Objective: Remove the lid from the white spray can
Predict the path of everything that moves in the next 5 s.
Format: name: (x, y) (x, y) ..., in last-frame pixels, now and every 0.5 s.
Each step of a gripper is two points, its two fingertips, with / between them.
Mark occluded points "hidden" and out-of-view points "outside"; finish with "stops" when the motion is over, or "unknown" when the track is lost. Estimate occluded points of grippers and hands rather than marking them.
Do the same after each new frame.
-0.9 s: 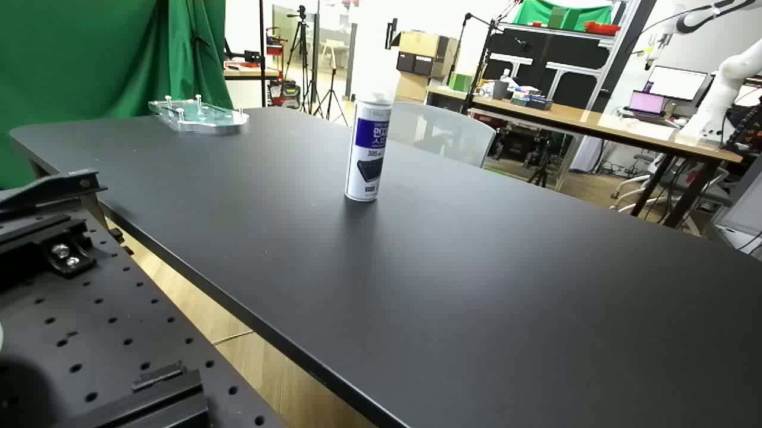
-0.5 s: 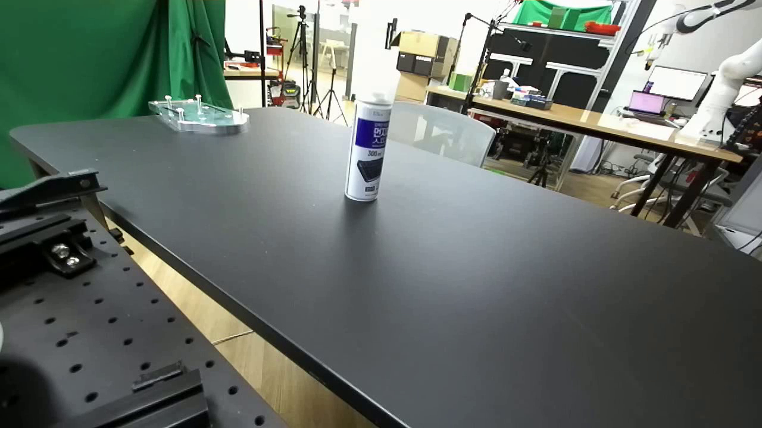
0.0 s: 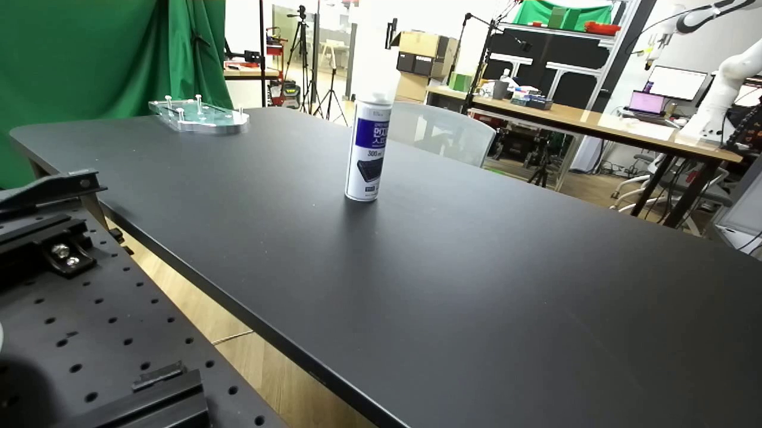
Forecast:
translucent white plastic lid: (377, 82) (377, 82) (377, 82) (377, 82) (377, 82) (377, 82) (377, 82) (375, 79) (365, 64) (338, 63) (324, 96)
gripper: outside outside outside (412, 14)/(349, 5) (420, 33)/(358, 26) (420, 59)/(364, 55) (408, 77)/(354, 69) (393, 82)/(357, 75) (387, 60)/(350, 53) (357, 57)/(320, 49) (342, 93)/(305, 89)

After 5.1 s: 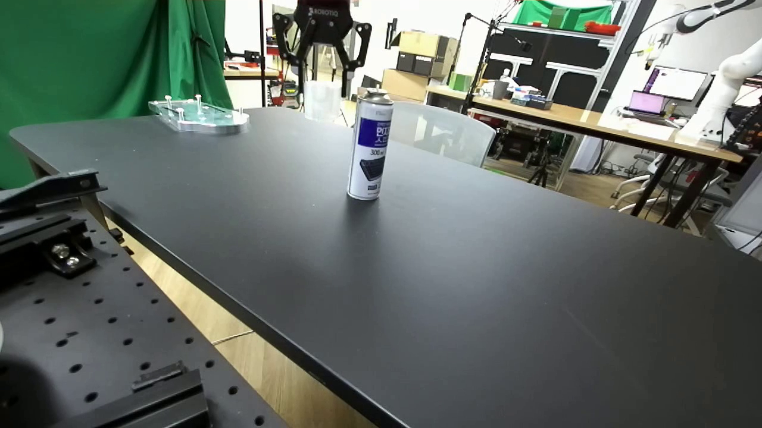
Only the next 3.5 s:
translucent white plastic lid: (323, 101) (306, 120) (292, 136) (288, 142) (299, 149) (308, 165) (303, 168) (301, 169)
gripper: (340, 97)/(303, 94) (324, 115)/(287, 114) (306, 136)/(272, 131) (303, 140)/(272, 135) (317, 146)/(286, 142) (324, 162)/(293, 159) (320, 163)/(280, 159) (316, 153)/(271, 149)

